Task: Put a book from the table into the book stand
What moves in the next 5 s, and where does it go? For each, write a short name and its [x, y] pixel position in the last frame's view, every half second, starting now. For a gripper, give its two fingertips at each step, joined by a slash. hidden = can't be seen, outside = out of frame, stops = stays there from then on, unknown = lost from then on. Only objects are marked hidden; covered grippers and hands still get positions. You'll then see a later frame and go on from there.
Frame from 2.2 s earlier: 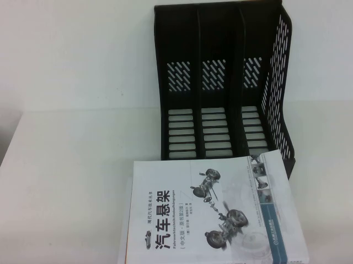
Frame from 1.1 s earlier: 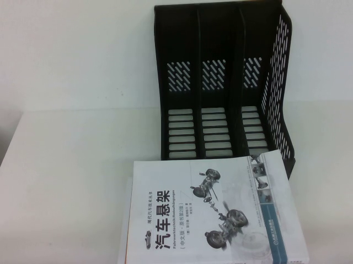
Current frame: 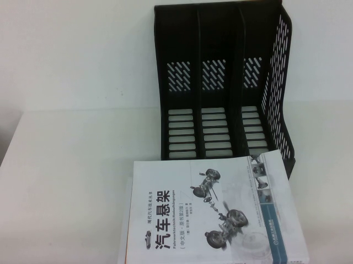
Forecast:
robot's left gripper: outside outside outside outside outside outside outside [48, 247]/[48, 247] [72, 242]/[72, 242] stops
robot's right gripper: outside outside outside outside outside outside outside [343, 209]/[343, 209] [301, 218]/[301, 218] [291, 216]/[292, 216] [290, 216]/[290, 216]

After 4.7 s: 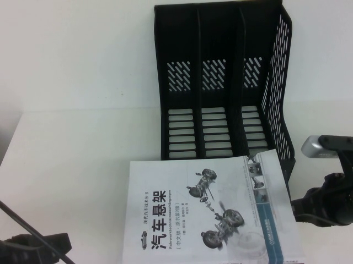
white book with car suspension cover: [209, 210] [209, 210] [209, 210] [209, 210] [201, 209] [191, 209] [182, 210] [182, 210] [182, 210] [181, 210] [175, 210]
robot's left gripper: [72, 242]/[72, 242] [72, 242]/[72, 242] [73, 244]/[73, 244] [73, 244]/[73, 244] [73, 244]/[73, 244] [72, 241]/[72, 241] [75, 232]/[75, 232] [78, 230]/[78, 230] [80, 238]/[80, 238] [68, 244]/[90, 231] [79, 220]/[104, 206]
robot's right gripper: [291, 217]/[291, 217] [292, 218]/[292, 218] [297, 217]/[297, 217] [296, 218]/[296, 218] [293, 215]/[293, 215] [276, 216]/[277, 216] [261, 214]/[261, 214] [278, 208]/[278, 208] [274, 218]/[274, 218] [266, 219]/[266, 219] [254, 216]/[254, 216]

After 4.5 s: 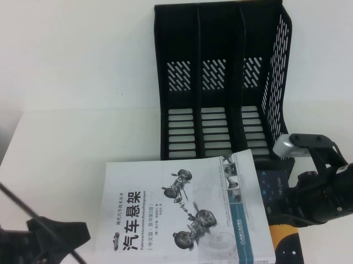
white book with car suspension cover: [181, 210] [175, 210] [170, 210] [164, 211] [162, 211] [160, 211] [158, 211] [156, 210] [154, 208] [111, 151] [118, 62]
robot's left gripper: [68, 244]/[90, 231] [79, 220]/[104, 206] [31, 177]/[51, 157] [60, 174]/[67, 159] [78, 203]/[89, 180] [87, 213]/[98, 188] [107, 219]/[120, 195] [116, 220]/[125, 206] [115, 206]/[118, 201] [82, 146]/[85, 143] [85, 22]/[91, 17]
robot's right gripper: [266, 219]/[266, 219] [254, 216]/[254, 216] [252, 217]/[252, 217] [247, 215]/[247, 215] [245, 213]/[245, 213] [243, 212]/[243, 212] [240, 210]/[241, 210] [239, 208]/[239, 208] [245, 211]/[245, 211] [262, 201]/[262, 201] [284, 219]/[284, 219]

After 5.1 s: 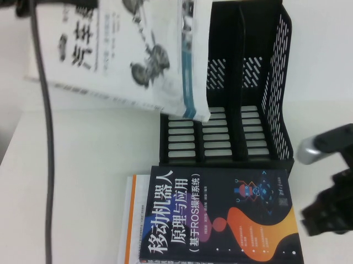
white book with car suspension cover: [121, 43] [148, 56] [174, 70] [190, 78] [198, 88] [205, 94] [210, 91] stops
robot's left gripper: [97, 5]/outside [169, 8]/[177, 4] [163, 39]/[170, 36] [169, 50]/[175, 47] [187, 66]/[194, 64] [199, 74]/[206, 73] [192, 58]/[225, 56] outside outside [106, 45]/[107, 45] [97, 101]/[98, 101]
robot's right gripper: [303, 219]/[303, 219] outside outside outside outside outside outside outside outside outside outside

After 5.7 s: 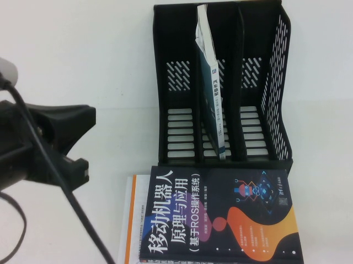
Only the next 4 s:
robot's left gripper: [99, 114]/[99, 114] outside outside [10, 263]/[10, 263] outside outside stops

